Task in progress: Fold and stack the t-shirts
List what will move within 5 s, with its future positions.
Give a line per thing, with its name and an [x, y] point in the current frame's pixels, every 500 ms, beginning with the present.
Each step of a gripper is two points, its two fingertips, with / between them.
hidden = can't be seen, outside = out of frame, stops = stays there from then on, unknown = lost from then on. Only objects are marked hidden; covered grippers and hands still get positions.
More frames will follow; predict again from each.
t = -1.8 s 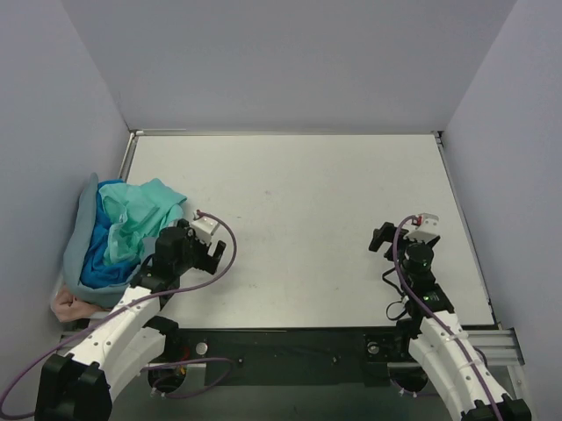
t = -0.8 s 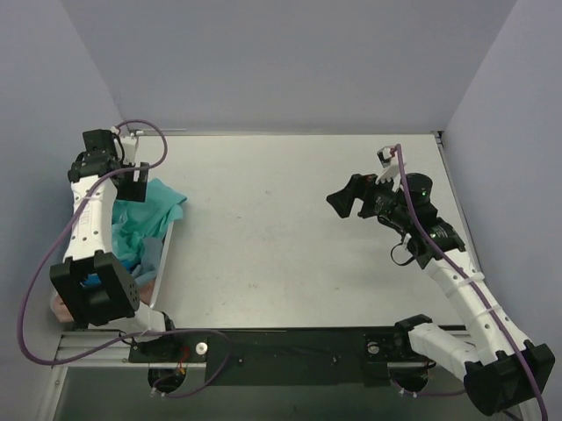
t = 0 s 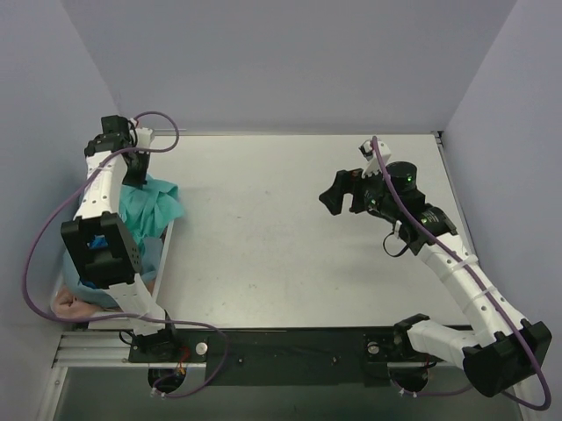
teal t-shirt: [140, 213] [168, 165] [219, 167] [280, 219] [290, 223] [290, 223] [281, 212] [257, 184] [262, 217] [265, 223] [265, 223]
robot's left gripper: [141, 186]/[141, 186] [111, 80]/[111, 80] [261, 132]/[261, 132] [328, 192]/[341, 206] [210, 146]/[227, 151] [203, 210]/[220, 215] [217, 210]/[217, 210] [240, 100]/[240, 100] [340, 236]/[345, 259] [256, 203]/[264, 223] [190, 239]/[200, 253]
robot's right gripper: [320, 196]/[348, 188] [316, 186]/[344, 175] [330, 181]/[360, 177] [364, 198]/[397, 201] [314, 206]/[343, 196] [309, 209]/[333, 200] [313, 218]/[338, 208] [338, 191]/[366, 191] [383, 205]/[410, 216] [340, 240]/[365, 240] [316, 251]/[330, 247]

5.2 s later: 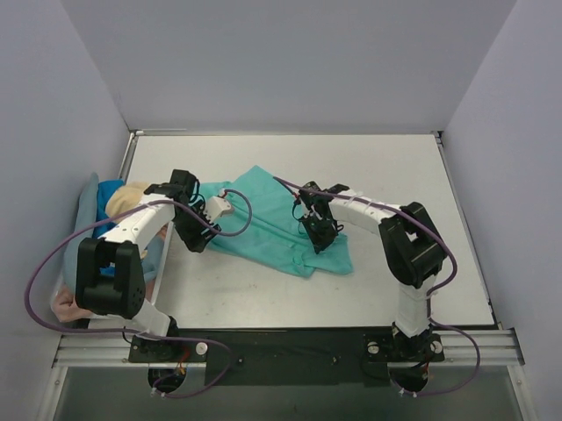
teal t-shirt: [265, 223] [265, 221] [267, 220] [287, 201] [290, 224] [300, 239] [300, 238] [299, 232] [304, 213] stops
robot's left gripper: [194, 236]/[203, 251] [209, 237]/[210, 254] [211, 245]/[211, 245] [202, 184]/[202, 184] [205, 215]/[205, 215] [202, 251]/[202, 251] [201, 254]/[201, 254] [206, 259]/[206, 259] [221, 261]/[221, 261] stops
robot's right gripper: [317, 251]/[320, 250] [317, 240]/[319, 240] [319, 239]/[320, 238] [349, 193]/[351, 192] [332, 240]/[339, 236] [327, 298]/[340, 291] [343, 288]/[362, 290] [354, 248]/[356, 248] [363, 208]/[379, 209] [348, 232]/[361, 235] [352, 231]/[363, 232]

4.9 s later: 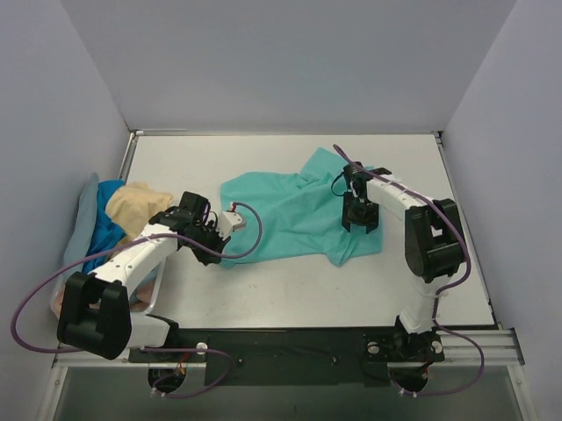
teal t-shirt: [304, 213] [304, 208] [307, 198] [317, 205] [297, 202] [301, 125] [314, 119] [288, 215] [278, 237] [275, 234] [274, 230]
robot's left gripper: [221, 261]/[221, 261] [216, 253]/[216, 253] [200, 208]/[200, 208] [174, 152]/[174, 152] [192, 93]/[192, 93] [192, 40]/[192, 40] [205, 114]/[205, 114] [194, 256]/[194, 256] [190, 258]/[190, 258] [181, 251]/[181, 251] [182, 250]/[182, 250]
robot's right gripper: [351, 231]/[366, 232] [362, 235]/[364, 235] [404, 201]/[407, 201] [476, 167]/[480, 168] [413, 80]/[416, 80] [433, 33]/[436, 33] [414, 145]/[417, 145] [353, 281]/[355, 281] [352, 266]/[354, 266] [349, 237]/[351, 236] [345, 224]/[347, 223]

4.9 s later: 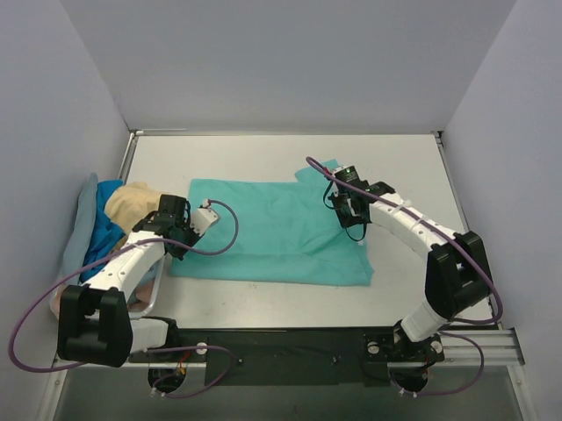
teal t-shirt: [274, 230] [273, 228] [273, 228] [280, 230] [298, 236] [302, 237] [302, 237] [302, 237] [302, 238] [302, 238] [302, 248]
robot's left gripper: [182, 250]/[182, 250] [179, 247]/[179, 247] [175, 232]/[189, 246] [191, 251]/[196, 265] [199, 247]/[206, 259] [206, 209]/[219, 217] [206, 183]/[220, 191] [209, 185]/[220, 194] [215, 189]/[222, 197] [222, 190]/[222, 190] [215, 195]/[215, 195]
robot's right gripper: [346, 223]/[348, 222] [345, 219]/[347, 218] [348, 220]/[371, 217] [361, 276]/[374, 280] [393, 282]/[394, 284] [405, 207]/[433, 229] [359, 172]/[380, 176] [356, 188]/[359, 188] [360, 190]/[362, 190] [361, 191]/[363, 191] [369, 200]/[371, 200]

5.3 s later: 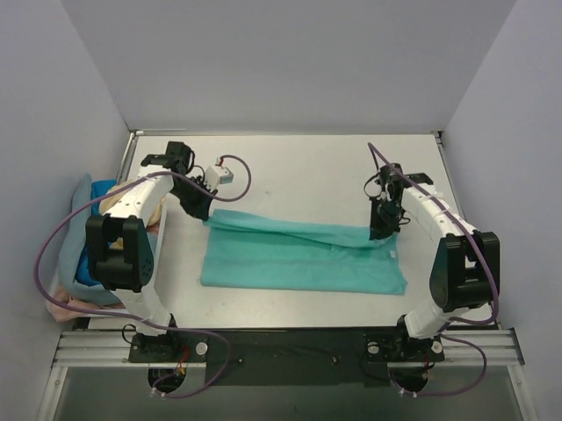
teal t-shirt: [301, 257] [302, 259] [302, 260] [303, 259] [304, 256] [303, 251] [307, 238] [313, 224] [320, 218] stops
robot's left gripper: [208, 219]/[208, 219] [210, 243]/[210, 243] [207, 241]/[210, 247] [221, 226]/[223, 229] [214, 257]/[216, 261] [219, 224]/[222, 229] [218, 233]/[220, 237] [214, 249]/[218, 254] [242, 260]/[237, 278] [270, 261]/[260, 279] [269, 269]/[265, 274]
robot's right gripper: [371, 240]/[373, 240] [370, 254]/[372, 254] [378, 262]/[386, 265] [382, 243]/[384, 244] [381, 229]/[383, 230] [389, 202]/[391, 204] [387, 254]/[389, 255] [367, 166]/[369, 168] [357, 187]/[370, 194] [330, 297]/[336, 268] [327, 305]/[323, 282]

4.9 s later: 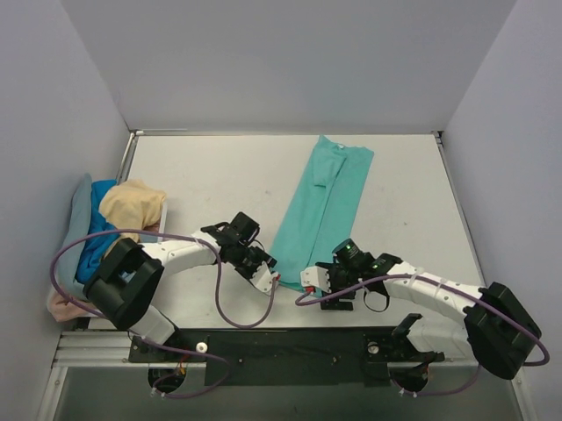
teal t-shirt: [320, 218] [319, 221] [312, 224] [314, 216] [314, 210] [313, 209] [313, 209] [313, 209] [314, 208] [316, 212] [304, 257]
robot's left gripper: [270, 266]/[263, 276] [267, 283]/[267, 283] [263, 269]/[263, 269] [278, 227]/[278, 227] [283, 209]/[283, 209] [278, 201]/[283, 212] [270, 210]/[268, 224] [277, 236]/[273, 251] [278, 239]/[273, 254] [271, 249]/[271, 249] [251, 275]/[251, 275]
robot's right gripper: [330, 305]/[326, 282] [325, 297]/[324, 295] [325, 291]/[325, 289] [329, 243]/[330, 241] [331, 218]/[331, 216] [332, 219]/[336, 207] [331, 247]/[334, 226] [332, 268]/[332, 250] [332, 257]/[332, 255] [332, 258]/[332, 256] [326, 294]/[326, 292]

